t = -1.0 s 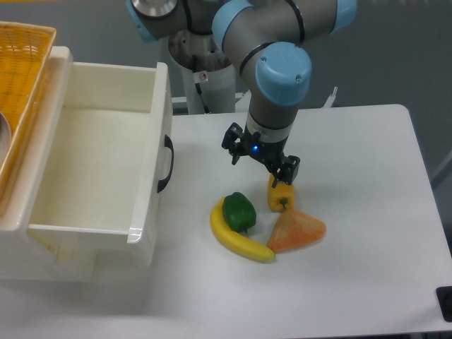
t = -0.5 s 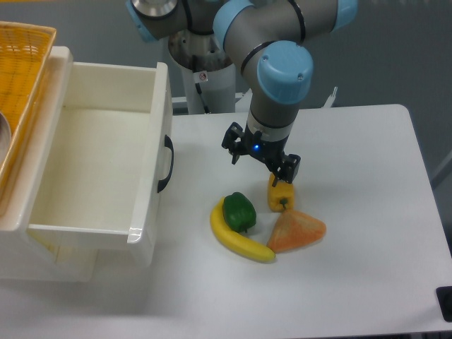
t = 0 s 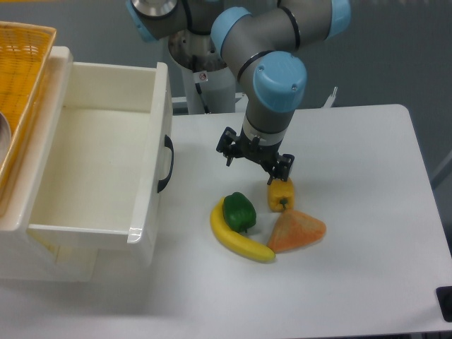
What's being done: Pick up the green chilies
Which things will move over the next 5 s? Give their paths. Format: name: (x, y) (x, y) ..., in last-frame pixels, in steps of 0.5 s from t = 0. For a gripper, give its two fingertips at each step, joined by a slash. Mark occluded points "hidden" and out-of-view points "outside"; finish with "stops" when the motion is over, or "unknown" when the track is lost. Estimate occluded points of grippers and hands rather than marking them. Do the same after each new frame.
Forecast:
green bell pepper: (239, 212) (239, 212) (239, 212) (239, 212) (239, 212) (239, 212) (239, 212) (240, 212) (241, 213) (247, 217) (253, 213)
gripper: (265, 180)/(228, 163) (257, 180)/(219, 171) (257, 194)/(219, 194) (255, 202)/(219, 206) (258, 213)/(223, 217) (257, 212)/(222, 216) (256, 209)/(221, 214) (256, 208)/(222, 213) (253, 210)/(225, 214) (256, 216)/(234, 219) (262, 210)/(238, 211)

